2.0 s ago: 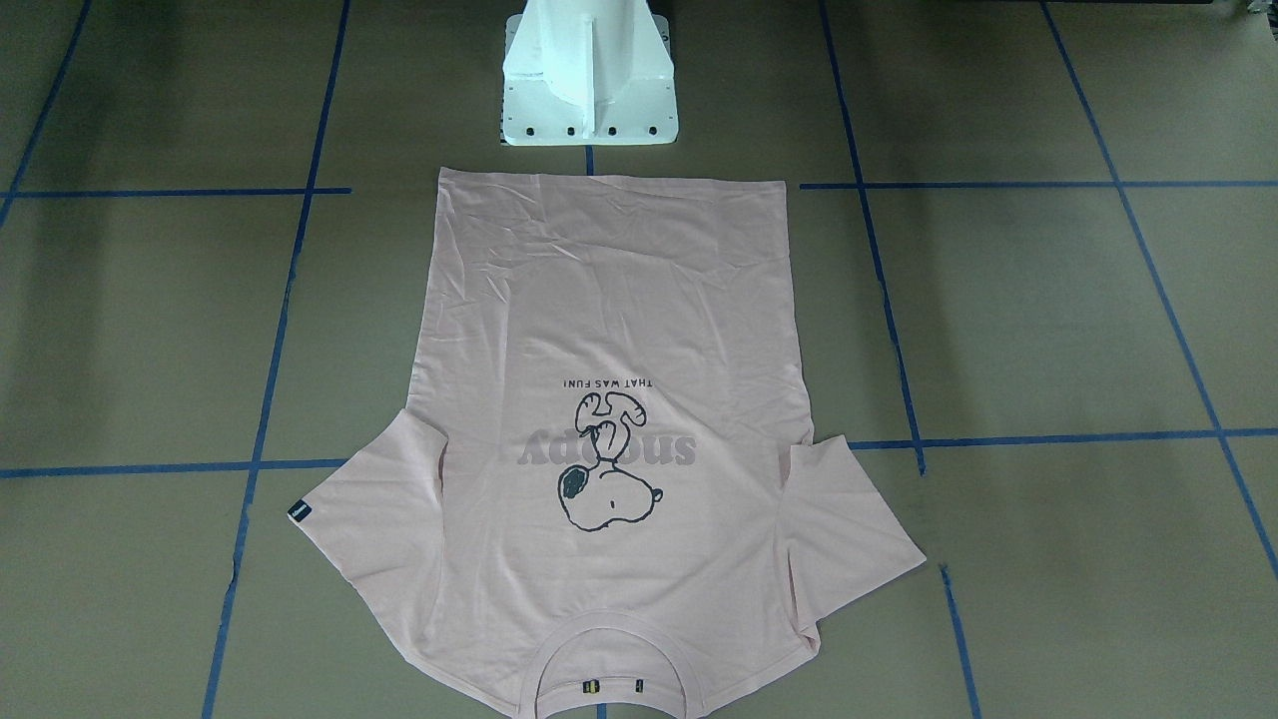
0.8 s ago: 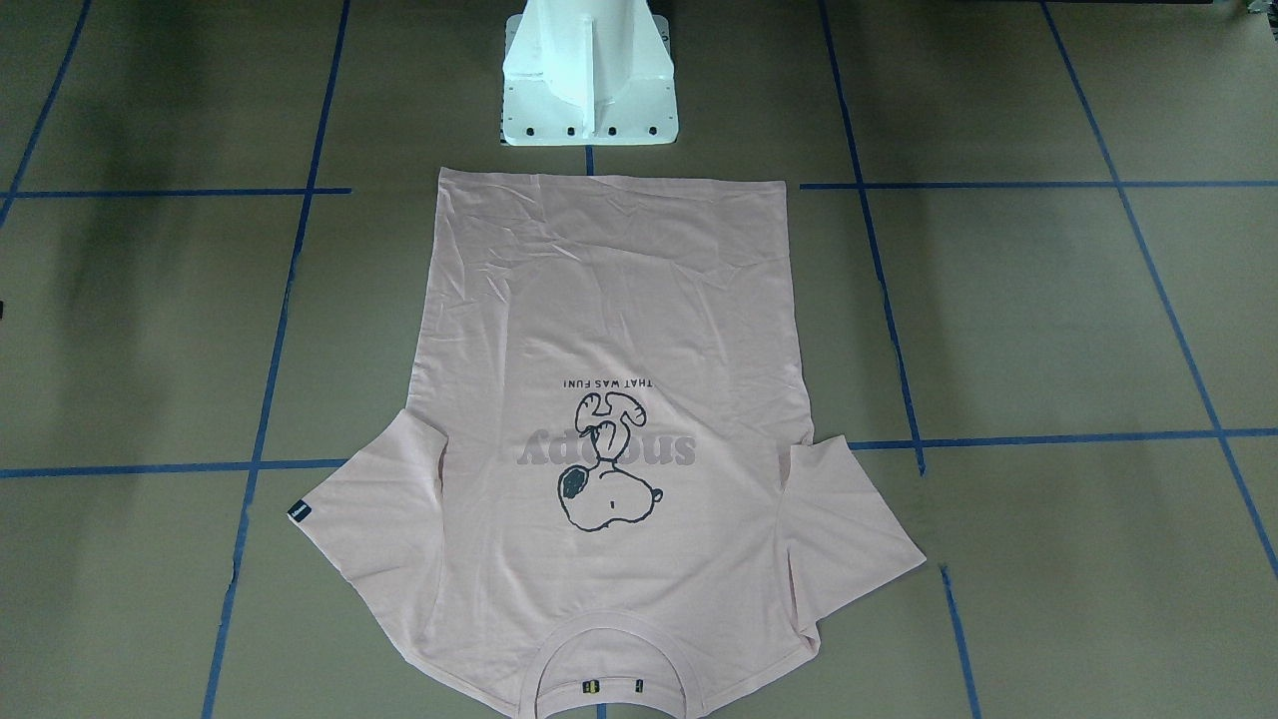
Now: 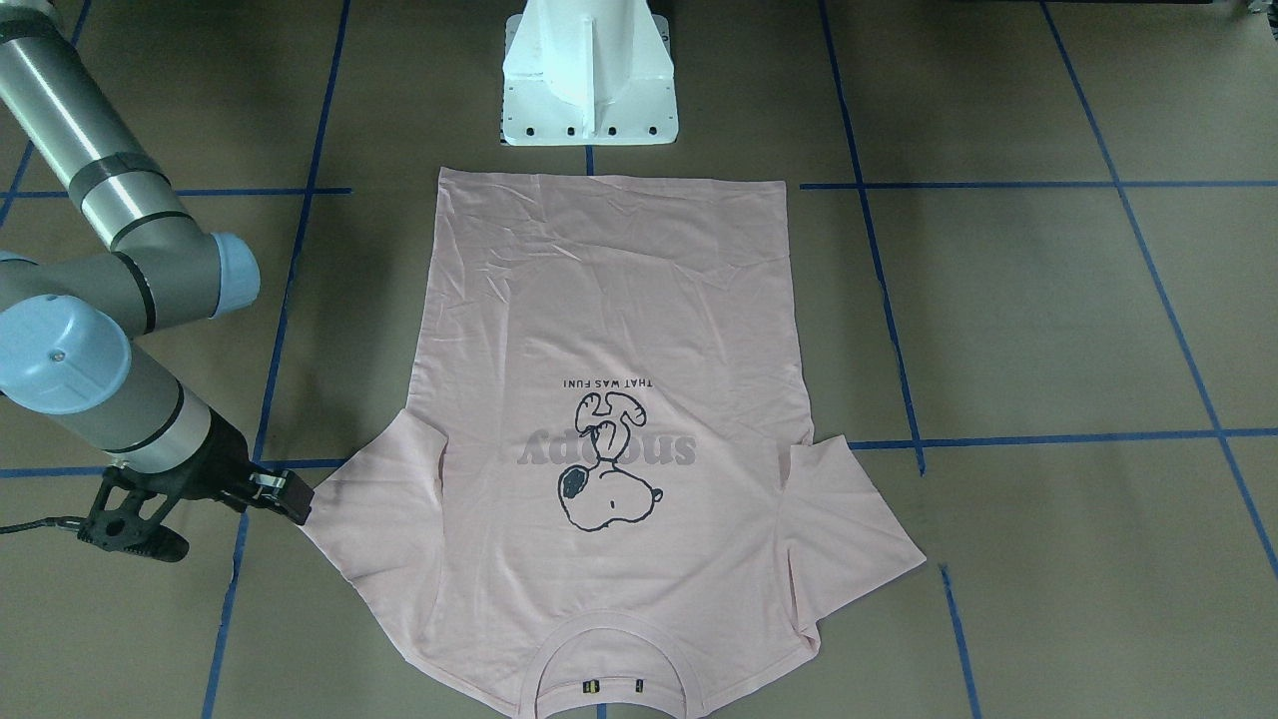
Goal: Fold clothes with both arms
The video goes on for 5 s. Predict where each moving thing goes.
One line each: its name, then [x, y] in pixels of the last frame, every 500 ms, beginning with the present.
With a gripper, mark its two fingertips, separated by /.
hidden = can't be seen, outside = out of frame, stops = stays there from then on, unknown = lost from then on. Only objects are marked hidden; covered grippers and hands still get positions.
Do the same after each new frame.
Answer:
robot's left gripper: outside outside outside outside outside outside outside outside [1251, 271]/[1183, 242] [1081, 330]/[1019, 310] [1032, 416]/[966, 400]
robot's right gripper: [302, 516]/[245, 506] [322, 525]/[273, 514] [320, 524]/[281, 515] [308, 519]/[306, 519] [379, 507]/[377, 507] [462, 523]/[461, 522] [477, 539]/[474, 539] [500, 545]/[454, 533] [433, 479]/[365, 464] [313, 392]/[253, 383] [229, 359]/[167, 362]

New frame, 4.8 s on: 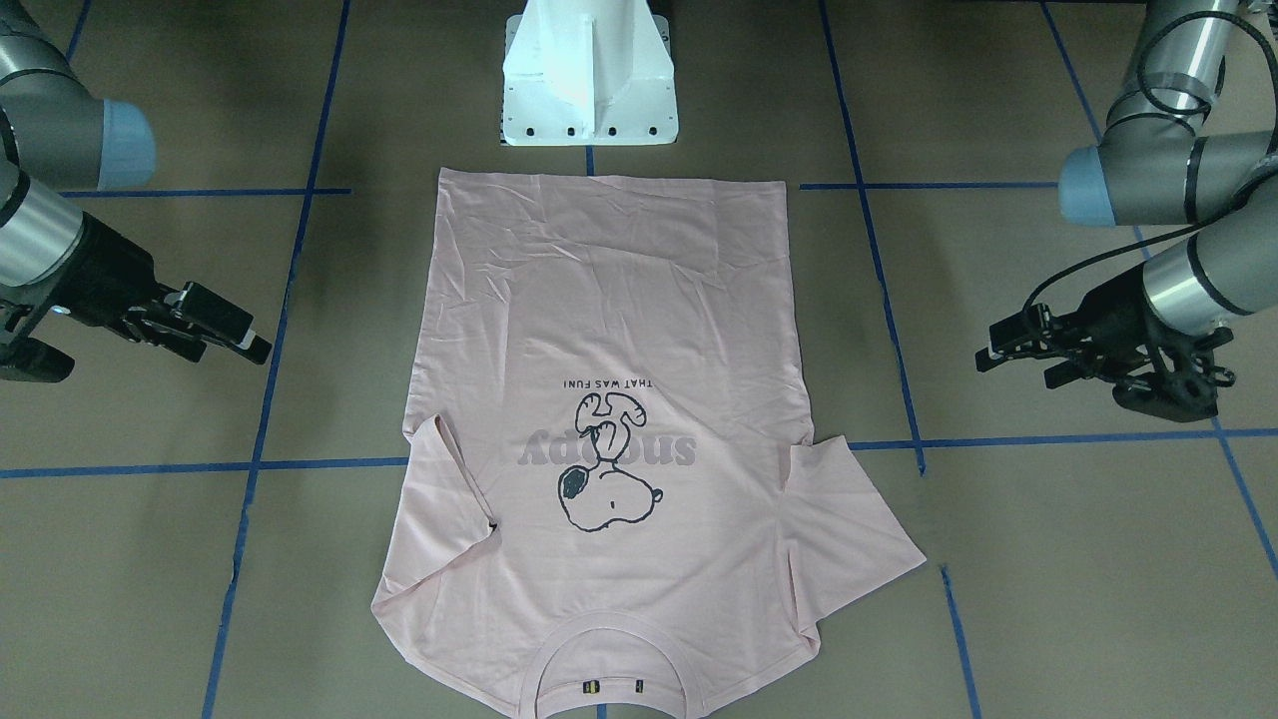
robot's left gripper: [1044, 381]/[981, 364] [1038, 451]/[971, 436] [1041, 463]/[975, 449] [999, 489]/[934, 471] [962, 533]/[904, 514] [956, 556]/[906, 541] [947, 562]/[905, 548] [935, 564]/[897, 552] [926, 566]/[898, 558] [888, 564]/[888, 564] [765, 510]/[765, 510]
robot's right gripper: [269, 359]/[208, 357] [185, 373]/[121, 378] [163, 379]/[99, 384] [104, 392]/[36, 399] [65, 380]/outside stops

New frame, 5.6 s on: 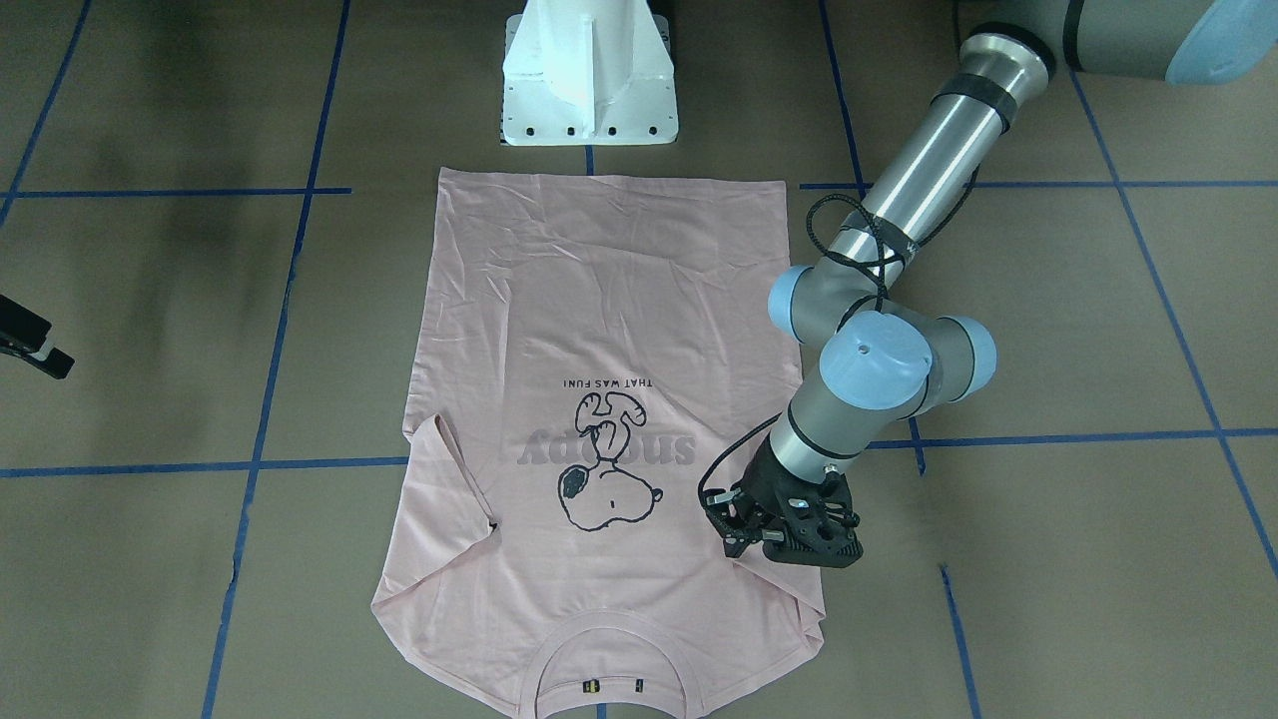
robot's left gripper: [729, 556]/[728, 556] [745, 546]/[727, 543] [777, 440]/[734, 427] [807, 382]/[760, 367] [815, 381]/[763, 366] [819, 382]/[765, 367] [820, 382]/[765, 368] [822, 381]/[768, 367] [830, 380]/[776, 367] [822, 334]/[772, 323] [812, 243]/[768, 235]
robot's right gripper: [66, 373]/outside [104, 372]/[36, 380] [323, 312]/[264, 307] [433, 221]/[384, 213] [453, 183]/[413, 171] [468, 170]/[431, 157] [470, 175]/[435, 161] [461, 178]/[432, 166] [448, 173]/[447, 173] [454, 162]/[454, 162] [456, 158]/[456, 158]

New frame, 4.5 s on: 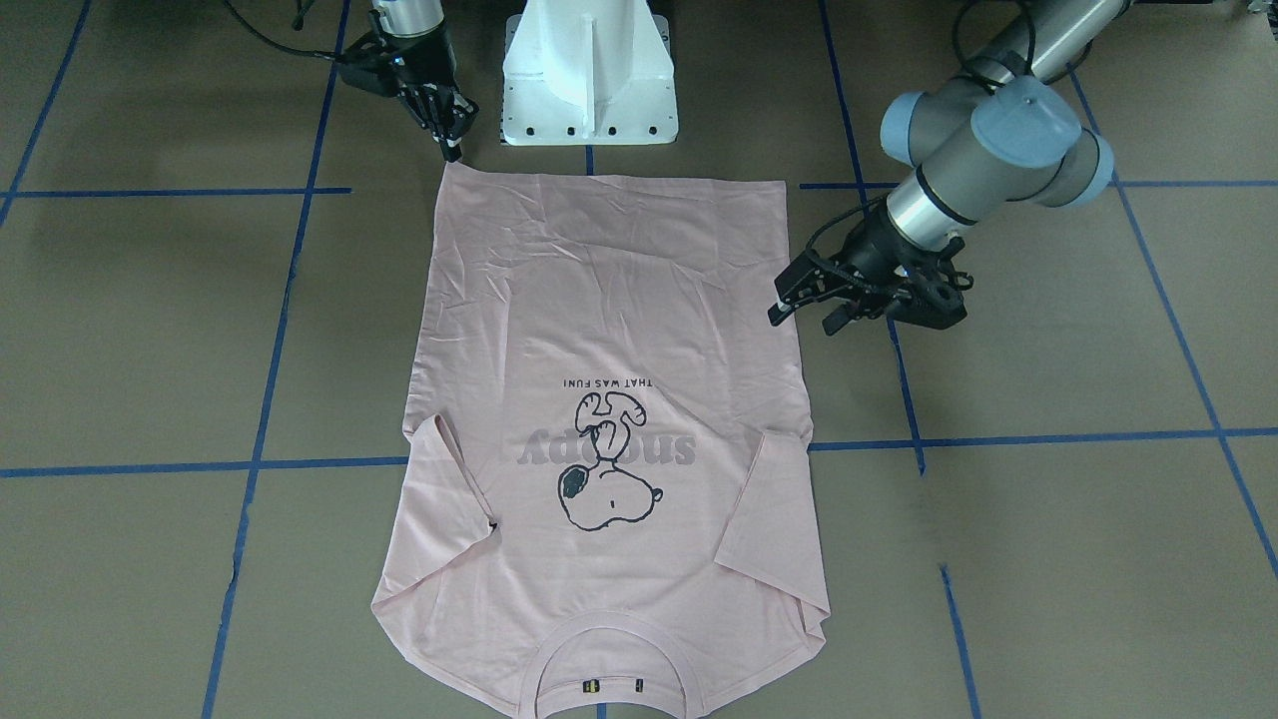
pink Snoopy T-shirt: [607, 443] [607, 443] [607, 443] [607, 443] [607, 443] [607, 443] [607, 443] [607, 439] [606, 413] [605, 397] [608, 413]
robot's left gripper: [822, 332]/[772, 322] [812, 241]/[768, 233] [820, 193]/[776, 192] [794, 189]/[748, 193] [775, 186]/[728, 195] [791, 185]/[746, 194] [784, 188]/[758, 193] [764, 179]/[762, 180] [732, 120]/[732, 120] [731, 117]/[730, 117] [760, 230]/[759, 230]
robot's right gripper: [454, 162]/[454, 162] [456, 158]/[456, 158] [457, 156]/[457, 156] [457, 156]/[457, 156] [457, 155]/[457, 155] [457, 155]/[457, 155] [457, 155]/[457, 155] [457, 155]/[456, 155] [439, 122]/[439, 122] [424, 117]/[423, 117] [436, 239]/[436, 239]

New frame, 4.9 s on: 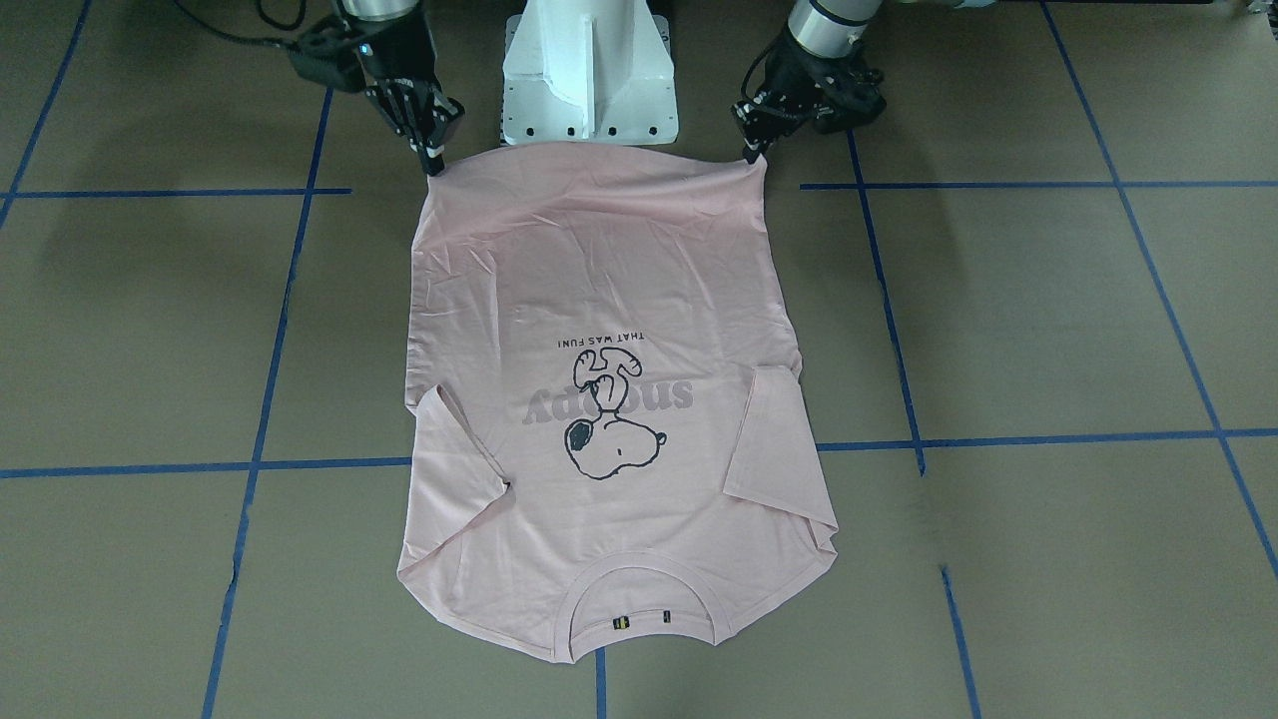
pink Snoopy T-shirt: [607, 407] [614, 443] [621, 476] [622, 481] [623, 486] stops
robot's left gripper: [757, 203]/[756, 204] [782, 367]/[781, 368] [835, 462]/[834, 462] [833, 490]/[831, 490] [850, 505]/[849, 506] [853, 508]/[852, 508] [849, 515]/[848, 515] [848, 516]/[847, 517] [852, 515]/[838, 520] [849, 512]/[823, 519] [847, 503]/[821, 510]
robot's right gripper: [438, 214]/[438, 214] [410, 363]/[410, 363] [403, 463]/[403, 463] [408, 513]/[408, 513] [402, 539]/[402, 539] [396, 555]/[396, 555] [388, 575]/[388, 575] [400, 568]/[399, 568] [413, 569]/[385, 559] [421, 518]/[381, 506] [429, 391]/[389, 376]

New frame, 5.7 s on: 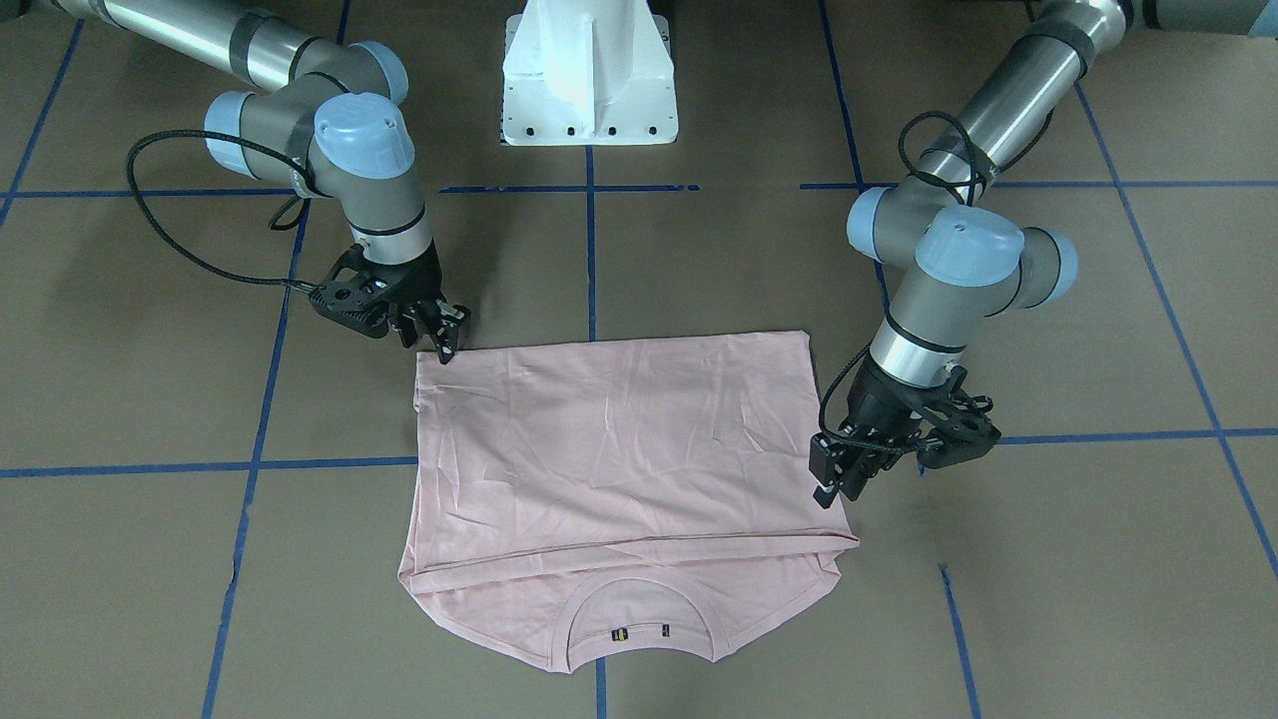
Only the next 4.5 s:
pink Snoopy T-shirt: [623, 491] [618, 483] [613, 474] [591, 433] [524, 306] [511, 268] stops
robot's left gripper: [846, 500]/[820, 506] [846, 500]/[820, 506] [846, 500]/[820, 506] [844, 499]/[818, 505] [814, 477]/[786, 480] [798, 408]/[770, 408] [779, 289]/[739, 297] [734, 234]/[696, 248] [735, 244]/[701, 258] [733, 250]/[709, 259]
robot's right gripper: [447, 361]/[413, 346] [444, 364]/[415, 351] [430, 357]/[429, 356] [434, 264]/[433, 264] [438, 114]/[437, 114] [446, 65]/[434, 63] [472, 80]/[419, 68] [456, 142]/[400, 126] [456, 161]/[402, 145] [453, 163]/[399, 147]

